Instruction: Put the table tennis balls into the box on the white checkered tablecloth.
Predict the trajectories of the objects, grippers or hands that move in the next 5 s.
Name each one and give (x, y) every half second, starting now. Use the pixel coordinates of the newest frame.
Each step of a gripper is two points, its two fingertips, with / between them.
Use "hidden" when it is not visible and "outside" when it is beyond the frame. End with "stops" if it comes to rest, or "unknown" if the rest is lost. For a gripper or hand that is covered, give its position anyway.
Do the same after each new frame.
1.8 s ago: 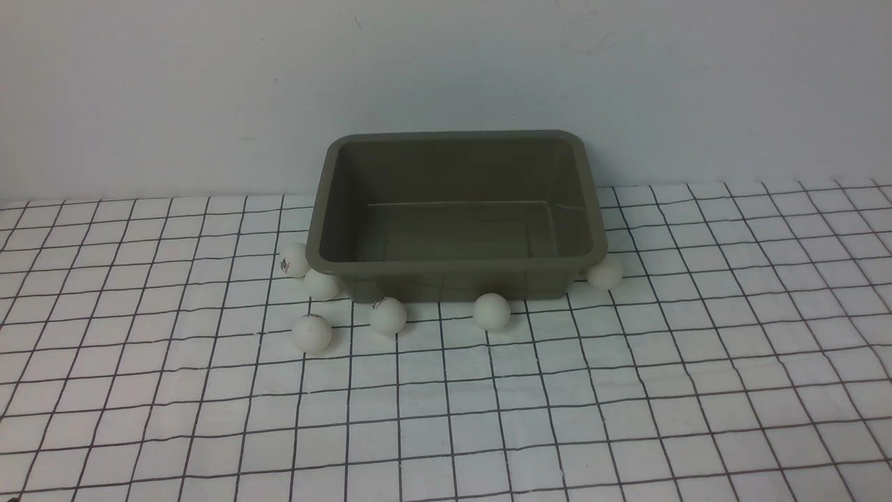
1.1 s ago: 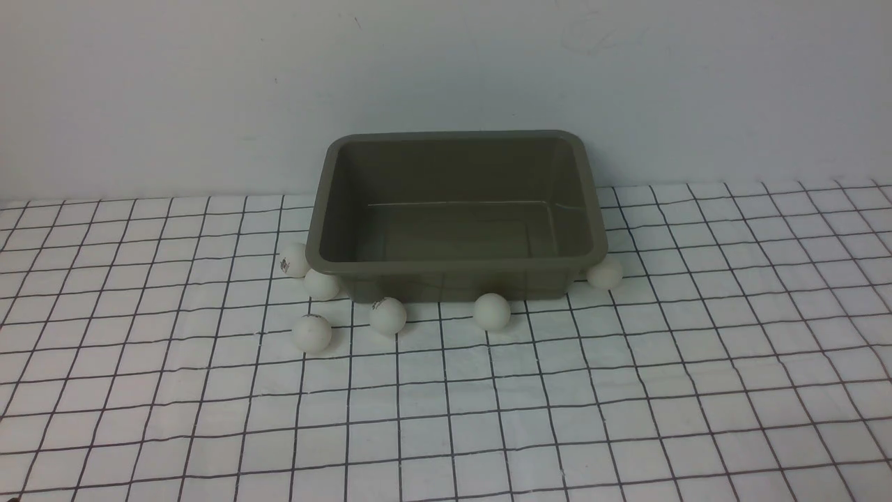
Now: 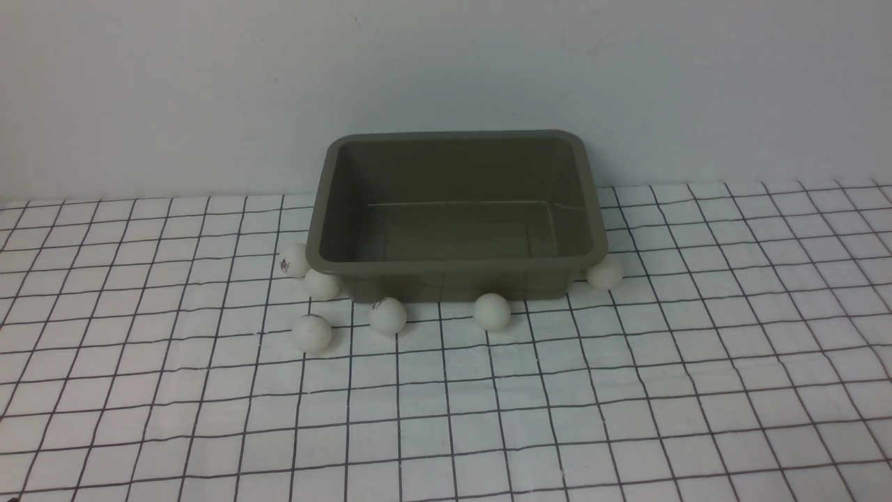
robot's left gripper: outside outside outside outside outside outside outside outside (85, 479)/(118, 467) (119, 456)/(168, 469) (43, 364)/(104, 385)

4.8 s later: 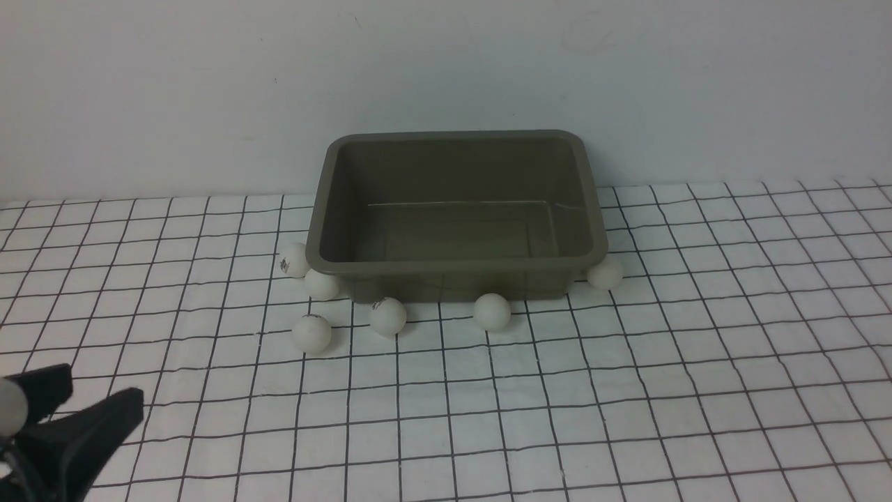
robot's left gripper: (78, 383)/(136, 405) (47, 351)/(107, 370) (43, 335)/(103, 353) (43, 335)/(104, 353) (43, 335)/(104, 353) (44, 338)/(104, 355) (44, 338)/(104, 356) (47, 346)/(106, 363) stops
robot's right gripper: outside (828, 410)/(875, 372) (788, 311)/(823, 280) (715, 272)/(742, 256) (666, 248)/(686, 231) (637, 255)/(657, 246) (613, 266)/(630, 247) (608, 258)/(626, 237) (605, 268)/(623, 247) (595, 268)/(612, 246) (592, 276)/(610, 256)

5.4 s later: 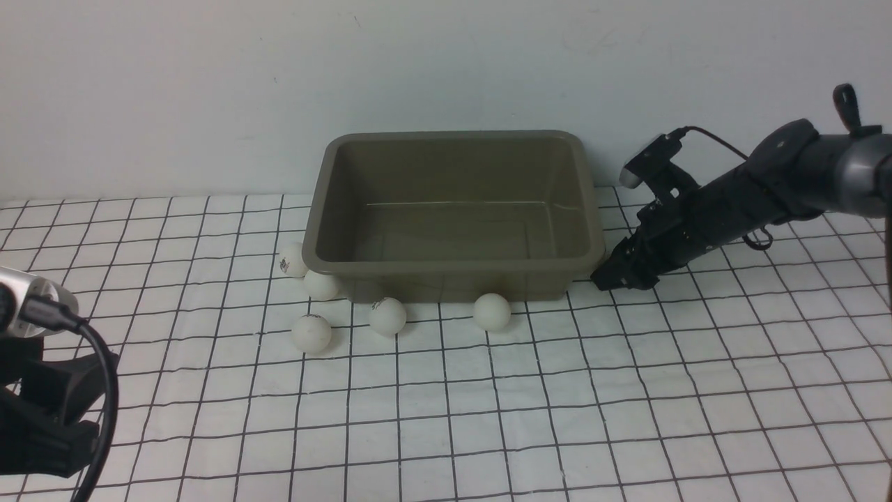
white table tennis ball: hidden (645, 223) (582, 241) (543, 248) (542, 237) (541, 227) (540, 226) (538, 237) (537, 235) stops
robot's left gripper: (47, 348)/(107, 365) (48, 348)/(107, 366) (49, 352)/(108, 370) (51, 356)/(109, 374) (51, 356)/(109, 374) (54, 367)/(112, 386) (59, 385)/(116, 404) (60, 392)/(117, 411) (62, 398)/(118, 418) stops
robot's right gripper: (596, 281)/(612, 265) (625, 214)/(641, 202) (534, 205)/(549, 188) (626, 122)/(655, 96) (750, 127)/(776, 103) (660, 183)/(682, 156) (638, 238)/(655, 213) (595, 251)/(610, 220) (588, 247)/(604, 215) (586, 252)/(603, 220) (579, 250)/(591, 231)

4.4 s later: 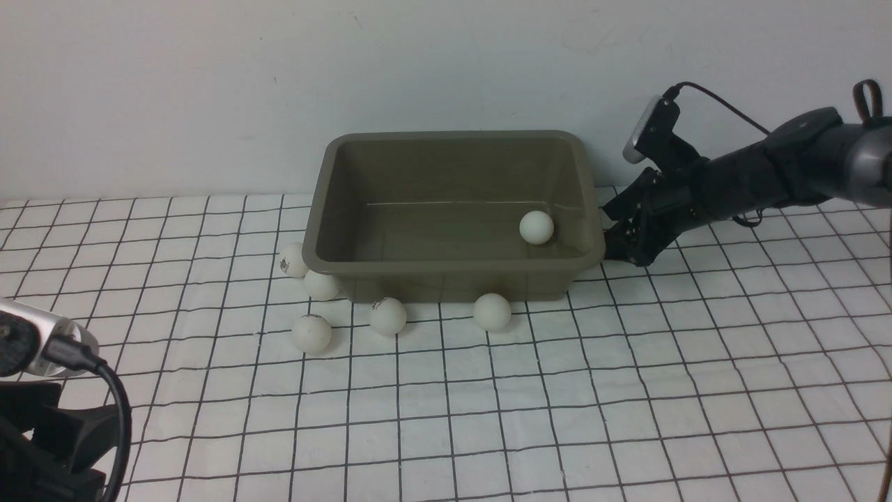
white table tennis ball: hidden hidden (645, 191) (585, 198) (514, 217) (488, 229) (466, 217) (445, 205) stops
robot's left gripper: (62, 399)/(118, 419) (62, 399)/(118, 419) (62, 400)/(118, 420) (62, 399)/(118, 419) (74, 397)/(129, 417) (77, 396)/(132, 417) (81, 396)/(135, 415) stops
robot's right gripper: (588, 247)/(604, 215) (578, 255)/(593, 229) (609, 232)/(621, 214) (565, 206)/(573, 189) (520, 198)/(543, 170) (723, 42)/(773, 6) outside (775, 65)/(844, 36) (680, 227)/(741, 190) (538, 392)/(586, 353) (476, 380)/(520, 350)

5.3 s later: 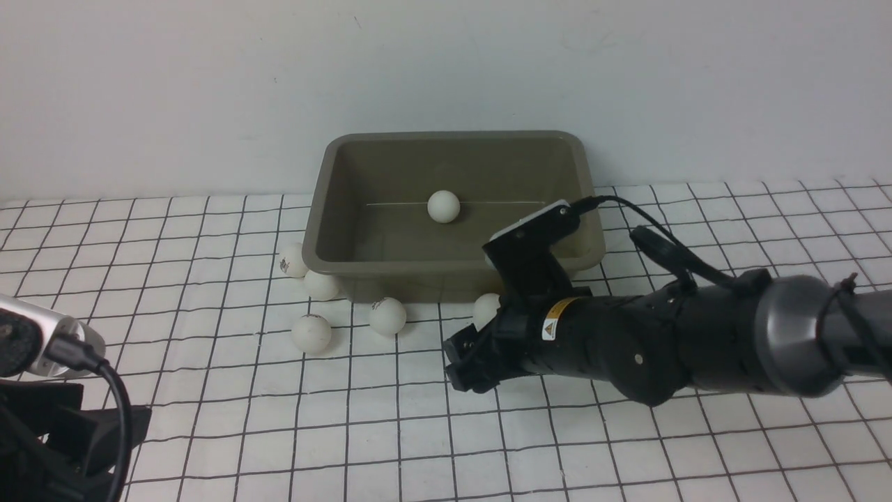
white table tennis ball: (491, 311) (491, 311) (491, 311) (490, 311) (488, 310) (486, 310) hidden hidden (474, 229) (467, 225) (466, 225)
robot's left gripper: (85, 400)/(138, 421) (85, 401)/(139, 421) (86, 407)/(140, 427) (86, 407)/(140, 428) (87, 408)/(140, 429) (87, 408)/(140, 429) (86, 406)/(140, 426) (95, 394)/(148, 414) (158, 334)/(205, 351) (227, 279)/(269, 293) (256, 327)/(295, 334)
robot's right gripper: (457, 348)/(502, 321) (473, 322)/(520, 304) (473, 322)/(519, 306) (462, 308)/(508, 295) (470, 322)/(498, 315) (500, 306)/(528, 288) (523, 187)/(551, 171) (492, 200)/(528, 174) outside outside outside

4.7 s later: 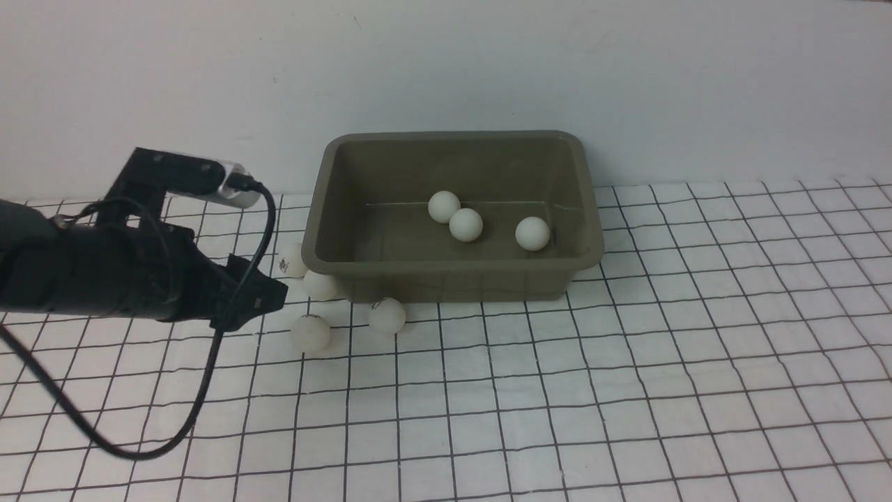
white table tennis ball: (466, 224) (466, 226) (466, 226) (466, 226) (466, 226) (466, 226) (466, 226) (468, 226) (478, 227) (486, 228) (489, 231)
white table tennis ball: (311, 333) (311, 333) (311, 333) (311, 333) (343, 344) (368, 293) (394, 248) (428, 235) (445, 238) (452, 252) (451, 256)
robot's left gripper: (253, 295)/(294, 302) (258, 314)/(297, 324) (291, 315)/(327, 328) (301, 323)/(323, 331) (332, 330)/(352, 340) (355, 195)/(376, 203) (359, 163)/(390, 180) (215, 174)/(240, 195) (241, 223)/(259, 250) (272, 222)/(291, 248) (281, 231)/(301, 256)

